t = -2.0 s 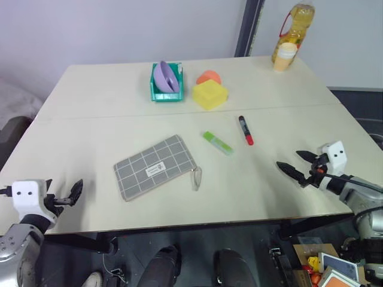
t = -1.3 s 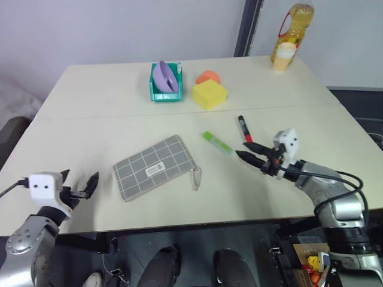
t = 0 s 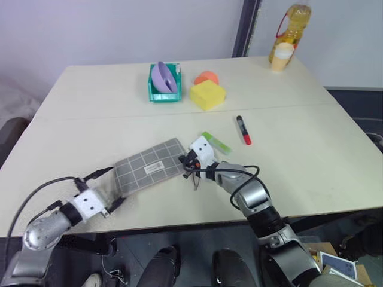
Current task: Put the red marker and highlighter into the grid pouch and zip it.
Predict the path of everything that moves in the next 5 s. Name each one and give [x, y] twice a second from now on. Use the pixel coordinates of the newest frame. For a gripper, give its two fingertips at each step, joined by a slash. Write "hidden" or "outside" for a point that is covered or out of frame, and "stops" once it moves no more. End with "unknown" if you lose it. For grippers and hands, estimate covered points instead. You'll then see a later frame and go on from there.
gray grid pouch: [153, 166] [151, 164] [163, 144] [173, 138] [174, 139] [181, 150] [181, 142] [186, 138] [188, 140] [188, 139] [167, 132]
left gripper: [114, 167]/[126, 197] [140, 174]/[134, 184] [142, 155]/[144, 159] [150, 151]/[154, 155] [153, 151]/[156, 155] [162, 146]/[165, 149] [160, 151]/[163, 154] [166, 150]/[169, 152] [169, 152]/[171, 155] [167, 151]/[169, 154] [149, 146]/[152, 148]
right gripper: [180, 157]/[179, 160] [180, 156]/[179, 159] [212, 132]/[197, 143] [209, 136]/[194, 145] [198, 140]/[196, 142] [163, 161]/[160, 164] [170, 151]/[168, 153] [172, 149]/[171, 151] [168, 158]/[166, 160] [172, 152]/[166, 168] [215, 141]/[207, 151]

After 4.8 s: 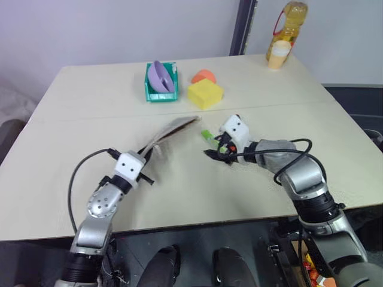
gray grid pouch: [169, 131] [163, 134] [169, 131] [178, 137] [186, 143] [193, 143] [183, 138] [176, 132] [179, 130] [184, 132] [191, 133]
green highlighter: [215, 143] [214, 142] [214, 133] [207, 141] [201, 149] [196, 148] [190, 139] [184, 130] [186, 127] [192, 130] [200, 131]
red and black marker: [242, 130] [242, 130] [242, 130] [242, 130] [242, 130] [242, 130] [242, 129] [239, 127] [225, 131] [213, 138] [208, 137]
left gripper: [150, 145]/[153, 148] [147, 147]/[149, 149] [150, 143]/[154, 146] [155, 149]/[159, 152] [160, 154]/[164, 158] [163, 157]/[168, 161] [161, 151]/[165, 154] [158, 144]/[162, 147] [160, 140]/[163, 143] [164, 142]/[168, 145] [169, 141]/[173, 143]
right gripper: [214, 138]/[203, 151] [217, 145]/[213, 149] [222, 133]/[215, 142] [214, 139]/[209, 149] [206, 144]/[203, 156] [208, 138]/[203, 160] [229, 133]/[224, 146] [245, 128]/[240, 135] [235, 132]/[231, 138] [223, 137]/[219, 144] [219, 132]/[213, 145]

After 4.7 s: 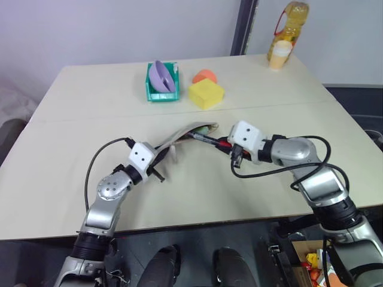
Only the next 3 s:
gray grid pouch: [186, 133] [194, 133] [203, 132] [203, 118] [202, 117] [195, 125] [187, 141]
green highlighter: [194, 132] [204, 131] [214, 130] hidden [211, 108] hidden hidden
red and black marker: [209, 140] [207, 135] [205, 129] [210, 113] [209, 111] hidden hidden
left gripper: [166, 144]/[170, 146] [171, 138]/[174, 141] [176, 133]/[179, 135] [185, 127]/[187, 131] [185, 128]/[187, 132] [176, 133]/[178, 135] [158, 143]/[169, 154]
right gripper: [219, 139]/[215, 146] [219, 127]/[212, 144] [220, 115]/[209, 142] [201, 129]/[184, 142] [191, 132]/[189, 135] [233, 110]/[232, 112] [245, 128]/[234, 138]

